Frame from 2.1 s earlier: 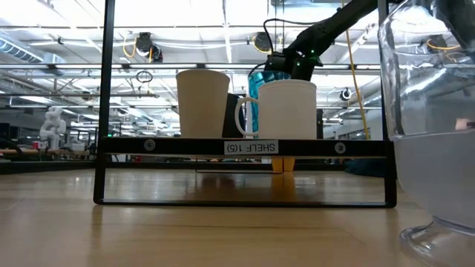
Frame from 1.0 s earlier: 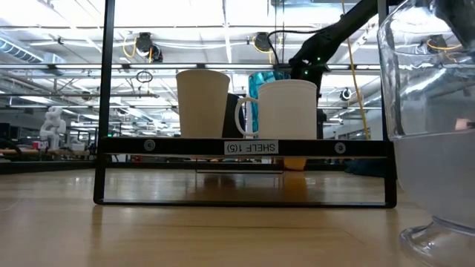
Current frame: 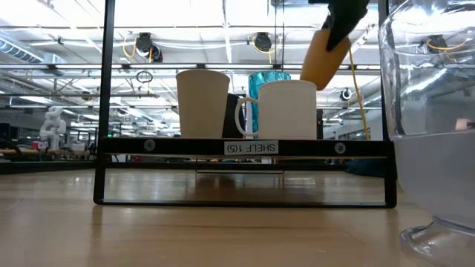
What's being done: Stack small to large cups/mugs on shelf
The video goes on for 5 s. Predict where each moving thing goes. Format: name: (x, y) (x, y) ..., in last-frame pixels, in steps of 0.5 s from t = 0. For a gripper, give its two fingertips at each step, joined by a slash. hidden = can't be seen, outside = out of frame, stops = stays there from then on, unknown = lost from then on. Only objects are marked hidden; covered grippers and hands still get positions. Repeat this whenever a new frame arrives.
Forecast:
orange plastic cup: (324, 60) (323, 12) (315, 4) (316, 33) (315, 60) (321, 75) (316, 77) (315, 77) (315, 77) (305, 77) (301, 79)
robot's right gripper: (327, 57)/(327, 57) outside outside (326, 5)/(326, 5) (335, 49)/(334, 49) (348, 70)/(348, 70) (343, 66)/(343, 66) (336, 87)/(336, 87) (345, 63)/(343, 64) (337, 67)/(323, 72) (335, 67)/(312, 75)

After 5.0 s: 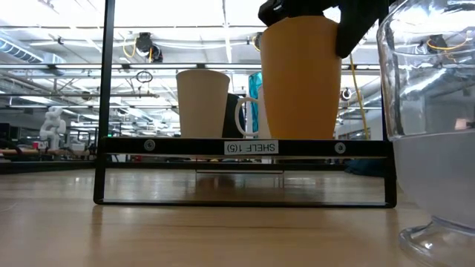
robot's right gripper: (335, 67)/(312, 75) (326, 30)/(304, 42) outside/(342, 3) outside outside outside outside outside outside outside outside

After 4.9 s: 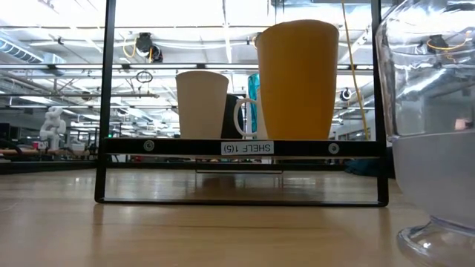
clear footed glass mug: (448, 129) (448, 129) (448, 129) (447, 129) (443, 128) (438, 127) (424, 125) (415, 108) hidden hidden hidden

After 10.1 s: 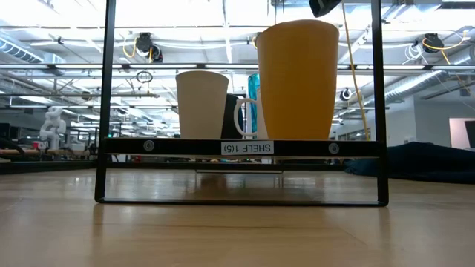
clear footed glass mug: hidden hidden hidden hidden hidden hidden (134, 12) (139, 39) (163, 65) (185, 87) (190, 85)
robot's left gripper: outside outside outside outside outside outside outside (128, 1)/outside (151, 27)/(149, 25) (179, 51)/(178, 50) (176, 56)/(174, 53)

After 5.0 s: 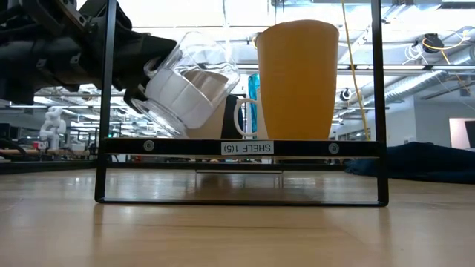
clear footed glass mug: (190, 85) (196, 85) (203, 84) (209, 83) (211, 79) (202, 85) (193, 91) (186, 93) (186, 91) (189, 92) (191, 92)
robot's left gripper: (176, 56)/(174, 53) (162, 93)/(159, 89) (167, 81)/(164, 77) (164, 87)/(163, 84) (164, 79)/(163, 77) (155, 90)/(154, 89) (146, 92)/(145, 91) (148, 78)/(144, 72) (148, 79)/(145, 74) (156, 74)/(153, 69) (154, 85)/(150, 80)

